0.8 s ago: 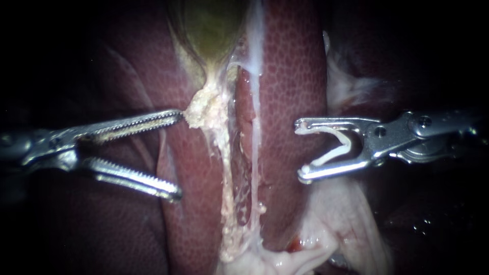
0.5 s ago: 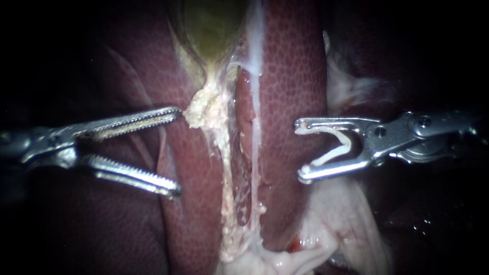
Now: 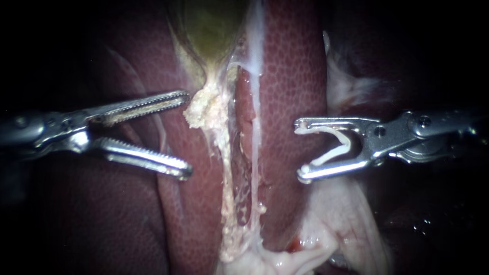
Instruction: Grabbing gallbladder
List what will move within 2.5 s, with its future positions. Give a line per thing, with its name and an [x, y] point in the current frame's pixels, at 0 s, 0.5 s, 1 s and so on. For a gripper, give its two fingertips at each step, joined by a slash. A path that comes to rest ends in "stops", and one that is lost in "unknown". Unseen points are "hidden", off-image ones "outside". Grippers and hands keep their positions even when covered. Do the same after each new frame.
left gripper: [188, 96]/[191, 173] [206, 84]/[213, 157] [212, 101]/[215, 132] [203, 102]/[203, 107] [179, 87]/[179, 92] [173, 85]/[173, 90]

